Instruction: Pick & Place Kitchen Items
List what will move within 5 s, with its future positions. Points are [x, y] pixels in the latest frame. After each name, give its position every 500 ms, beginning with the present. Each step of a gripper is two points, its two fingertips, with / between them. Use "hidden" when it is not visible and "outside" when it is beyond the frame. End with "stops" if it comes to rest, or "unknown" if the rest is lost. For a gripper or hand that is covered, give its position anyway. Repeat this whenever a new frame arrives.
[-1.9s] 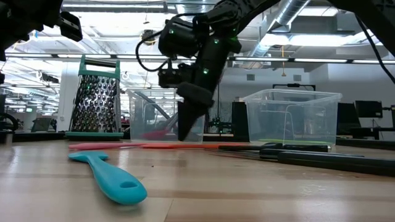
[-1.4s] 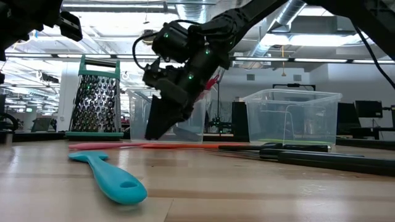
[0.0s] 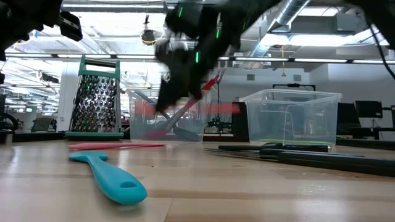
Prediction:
orange silicone spatula: [187, 109] hidden hidden hidden [282, 61] [299, 80] [302, 86] [297, 88] stops
robot's right gripper: [155, 112]/[156, 113] outside outside outside [264, 73]/[265, 73] [283, 89]/[283, 89] [291, 106]/[291, 105] [286, 107]/[287, 107] [282, 103]/[282, 103] [283, 103]/[285, 103] [285, 107]/[287, 107]

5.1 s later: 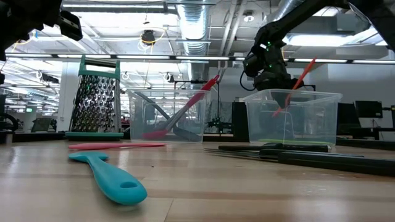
orange silicone spatula: [295, 88] [301, 110] [305, 121] stops
pink silicone spatula: [116, 146] [116, 146] [116, 146] [116, 146] [116, 146] [116, 146] [117, 146] [118, 146] [119, 146] [123, 146] [127, 146]
robot's right gripper: [285, 107]/[287, 107] [280, 107]/[287, 108] [252, 71]/[261, 77] [198, 33]/[201, 44] [154, 101]/[153, 101] [147, 131]/[146, 129] [155, 152]/[154, 150] [160, 156]/[160, 156] [146, 132]/[146, 132] [141, 131]/[141, 131] [170, 148]/[170, 148]

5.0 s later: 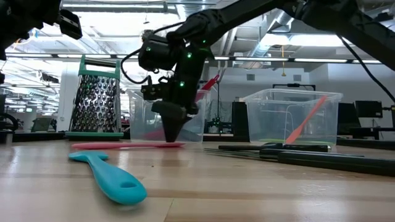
pink silicone spatula: [127, 146] [132, 146] [132, 146] [132, 146] [134, 146] [141, 146] [145, 146] [145, 146] [145, 146] [147, 145] [149, 143]
robot's right gripper: [170, 148]/[170, 148] [177, 134]/[177, 134] [181, 94]/[182, 98] [159, 132]/[163, 132] [161, 161]/[168, 160] [165, 158]/[165, 157] [165, 100]/[166, 100] [187, 98]/[187, 99] [181, 139]/[186, 138] [178, 158]/[187, 158] [186, 162]/[189, 160]

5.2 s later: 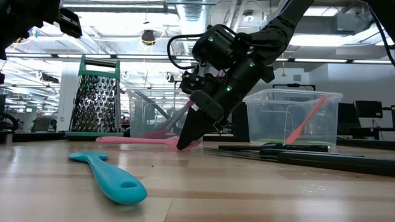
pink silicone spatula: [149, 142] [167, 122] [218, 43] [274, 67] [300, 90] [306, 108] [305, 115] [304, 121] stops
robot's right gripper: [186, 162]/[188, 161] [186, 129]/[187, 129] [234, 49]/[234, 49] [307, 65]/[308, 65] [318, 82]/[317, 82] [324, 97]/[323, 97] [310, 86]/[309, 84] [240, 33]/[242, 44] outside outside outside

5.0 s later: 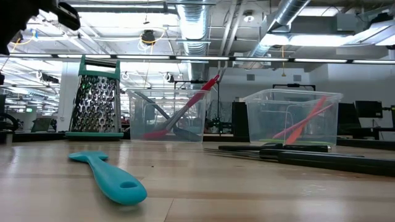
teal silicone spatula: [109, 176] [109, 176] [109, 176] [109, 176] [109, 176] [109, 176] [133, 142] [165, 137] [172, 151] [172, 155] [173, 155]
robot's left gripper: outside outside outside [128, 55]/[92, 45] [121, 101]/[75, 95] [114, 157]/[63, 159] [86, 171]/[75, 172] [120, 128]/[120, 128] [157, 51]/[157, 51] [143, 84]/[134, 81] [147, 130]/[115, 130]

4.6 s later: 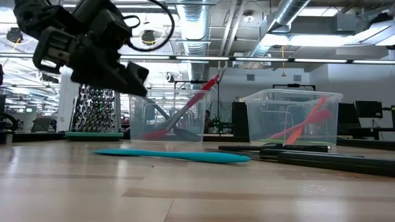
teal silicone spatula: [172, 155] [174, 154] [176, 153] [179, 152] [177, 154] [175, 155] [175, 155] [176, 146] [177, 138] [184, 143] [186, 146]
robot's left gripper: [145, 93]/[128, 89] [141, 144]/[107, 147] [129, 163]/[120, 164] [132, 145]/[132, 145] [144, 126]/[143, 126] [142, 115]/[119, 116] [146, 154]/[121, 157] [136, 164]/[130, 166] [140, 163]/[136, 164] [153, 136]/[152, 137] [160, 119]/[160, 119]

